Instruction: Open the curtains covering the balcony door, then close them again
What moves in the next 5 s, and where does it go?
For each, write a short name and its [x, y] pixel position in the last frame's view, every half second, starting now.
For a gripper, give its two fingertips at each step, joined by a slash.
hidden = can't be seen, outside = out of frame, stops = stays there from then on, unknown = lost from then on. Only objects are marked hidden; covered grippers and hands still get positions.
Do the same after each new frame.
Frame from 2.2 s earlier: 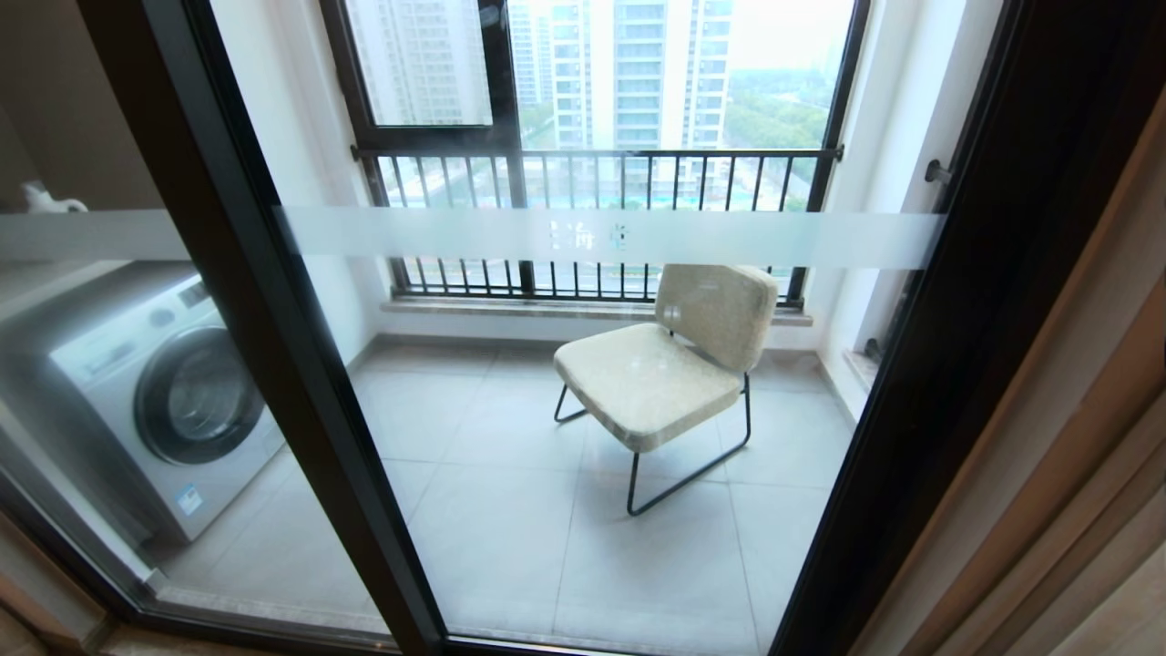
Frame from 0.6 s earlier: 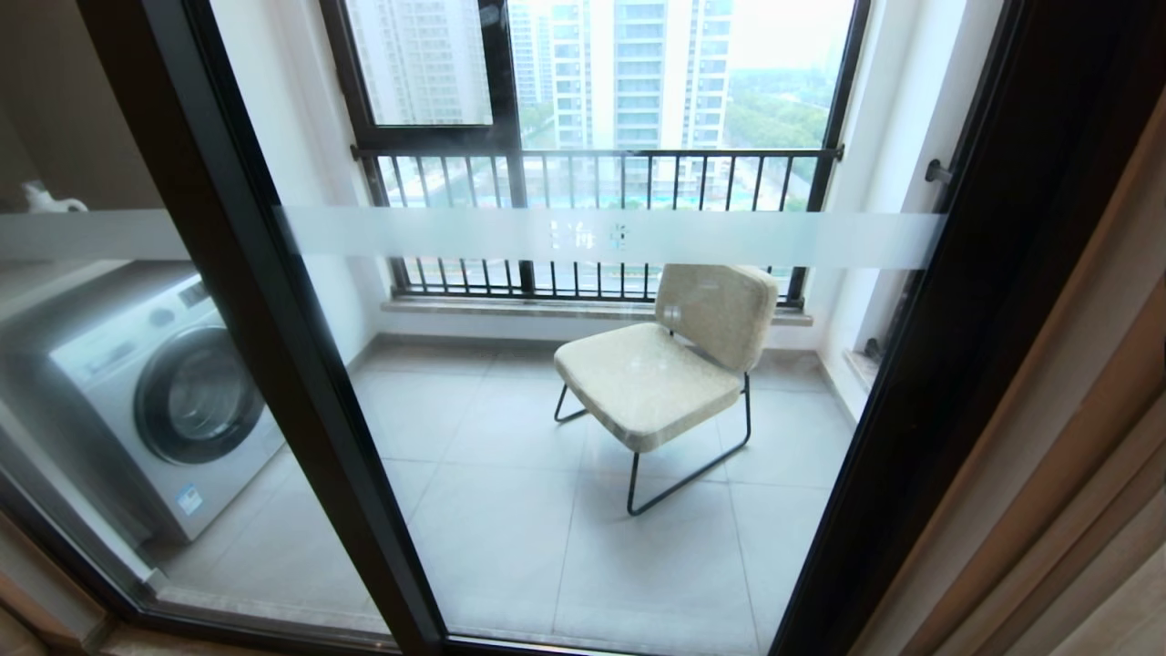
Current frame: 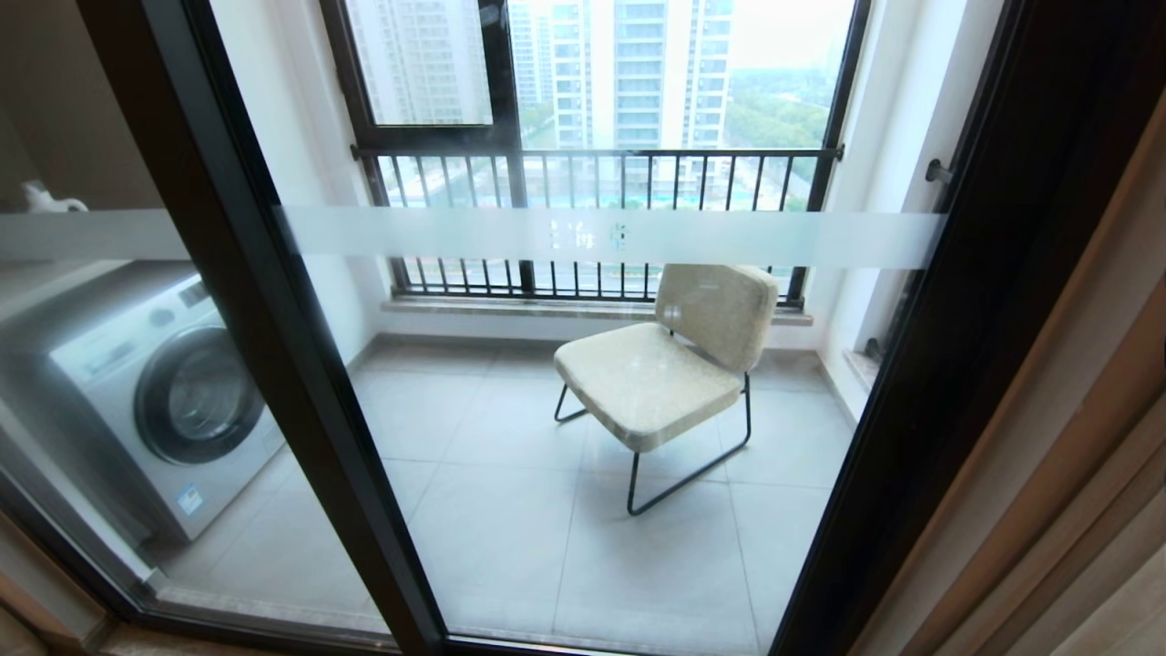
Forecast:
sheer white curtain: [1090, 554] [1090, 554] [1090, 554] [1090, 554] [1090, 554] [1090, 547] [1080, 534] [1073, 529] [1066, 526] [1061, 520] [1062, 504]

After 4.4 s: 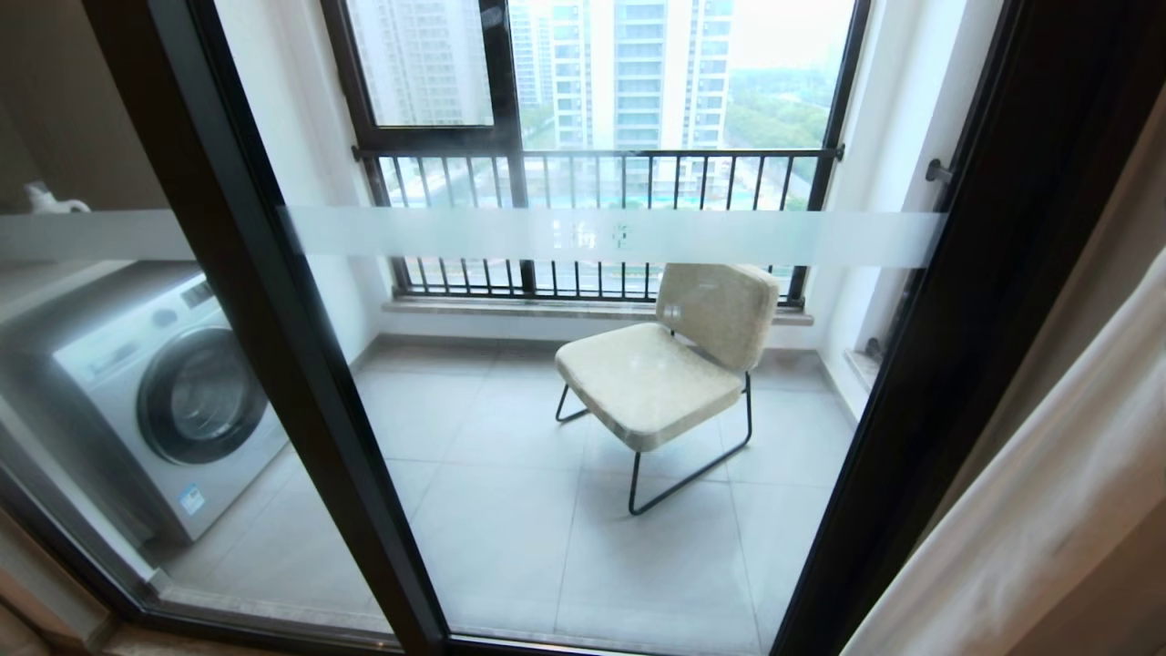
sheer white curtain: [1060, 523] [1062, 507] [1063, 492] [1058, 474] [1047, 457] [1051, 448] [1056, 437] [1051, 426] [1045, 414] stops
sheer white curtain: [26, 623] [31, 619] [36, 615] [44, 609] [52, 600] [59, 590] [68, 574] [75, 555] [83, 536] [93, 511] [103, 488]
right gripper: outside outside outside outside outside [1150, 146]/[1155, 137] [1137, 146]/[1142, 137] [1115, 145]/[1121, 136] [1096, 142]/[1102, 133] stops

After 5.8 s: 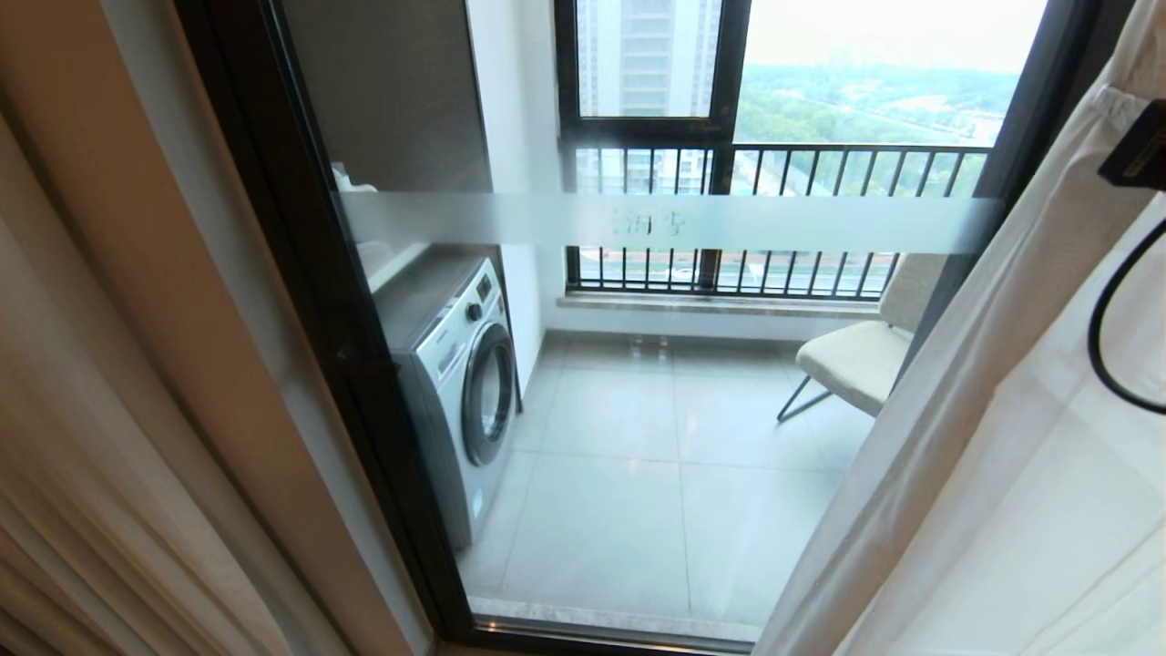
sheer white curtain: [1031, 410] [1024, 400] [1004, 371] [991, 369] [992, 379] [1001, 379] [1019, 376] [1033, 383] [1046, 394] [1039, 391] [1033, 383]
right gripper: [1091, 142]/[1097, 133] [1061, 142]/[1066, 133] [952, 142]/[957, 133] [912, 145]/[918, 136] [936, 134]/[943, 122] [955, 119]/[968, 96] [1010, 131]/[995, 96] outside outside outside outside

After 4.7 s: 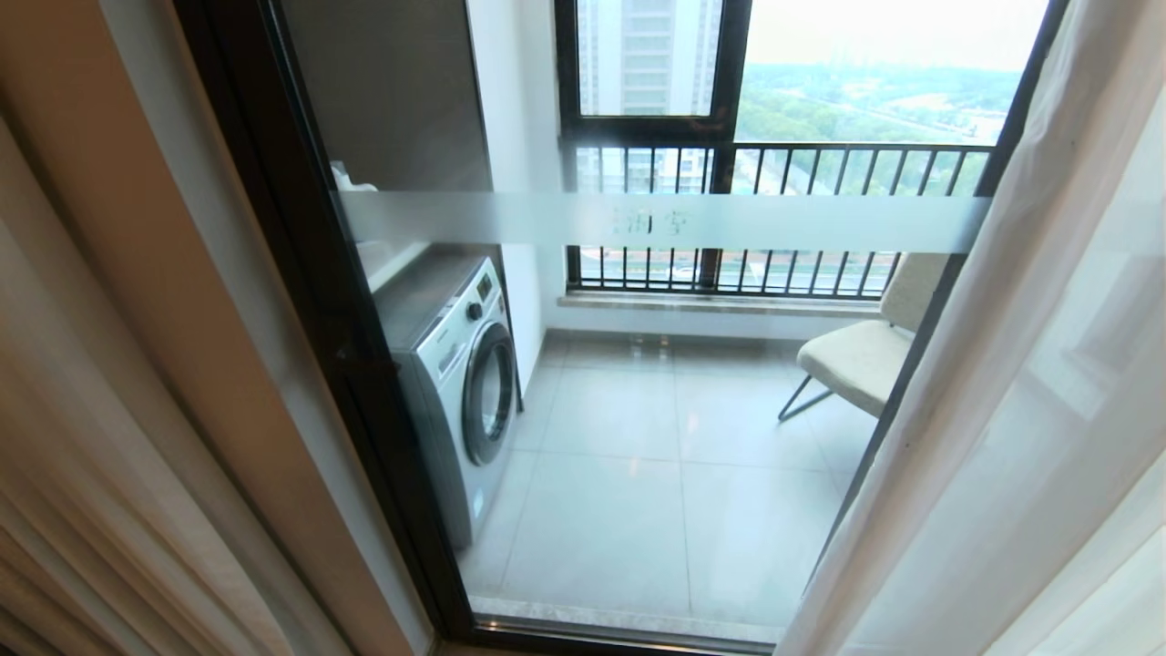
sheer white curtain: [1037, 390] [1032, 380] [1030, 379] [1030, 380] [1031, 382] [1032, 383] [1033, 383] [1035, 383] [1040, 391] [1047, 400] [1064, 431]
sheer white curtain: [109, 466] [109, 466] [109, 466] [109, 466] [109, 466] [109, 466] [109, 466] [109, 466] [114, 457] [118, 446] [128, 426]

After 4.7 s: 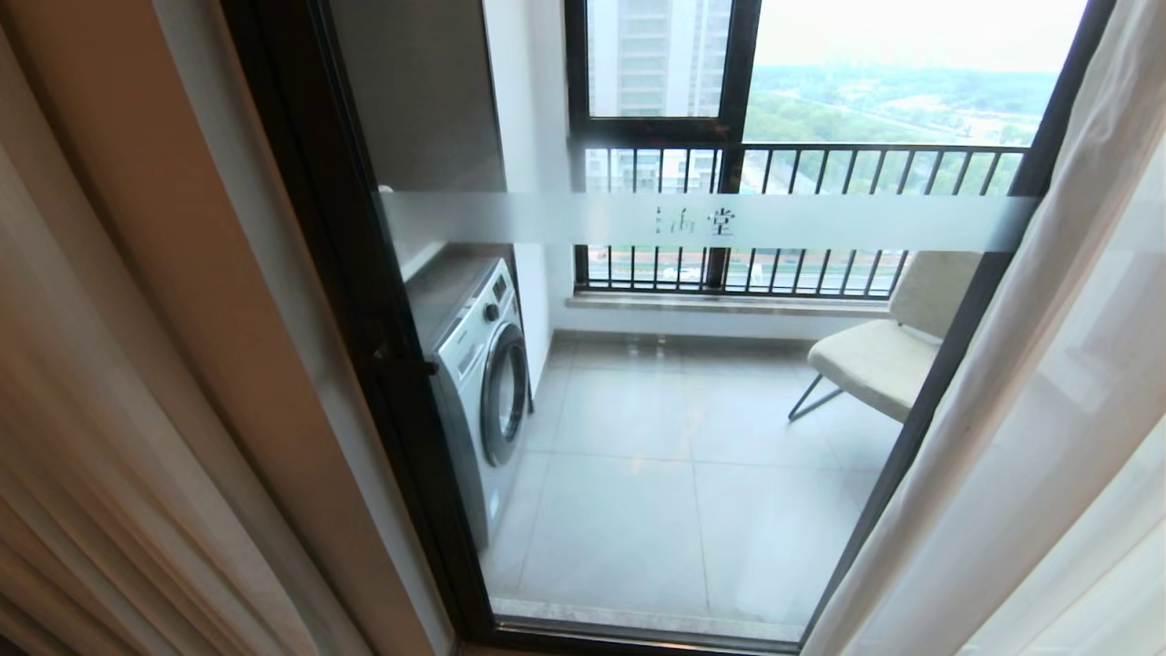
sheer white curtain: [1049, 405] [1073, 458] [1079, 505] stops
sheer white curtain: [120, 441] [134, 414] [144, 397] stops
left gripper: outside outside outside outside outside outside outside outside outside [13, 175]/[0, 171] [41, 168]/[6, 163]

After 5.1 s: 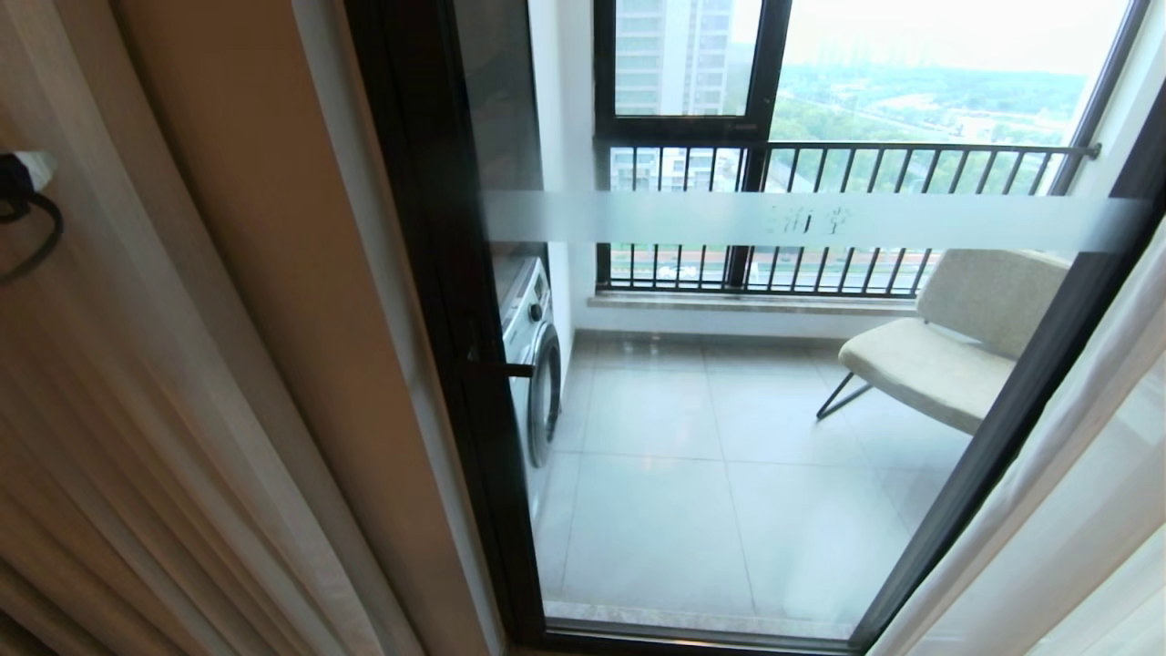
sheer white curtain: [146, 395] [145, 397] [142, 398] [141, 398] [146, 393] [153, 386] [168, 374] [187, 361] [200, 362] stops
left gripper: [51, 166]/[7, 160] [88, 169]/[30, 163] [121, 175]/[58, 167] [127, 181]/[76, 172] [119, 172]/[98, 167] [140, 145]/[131, 140] [173, 127]/[164, 121] [206, 117]/[197, 110] [238, 122]/[228, 114] [261, 129]/[252, 120] [282, 133]/[273, 124]

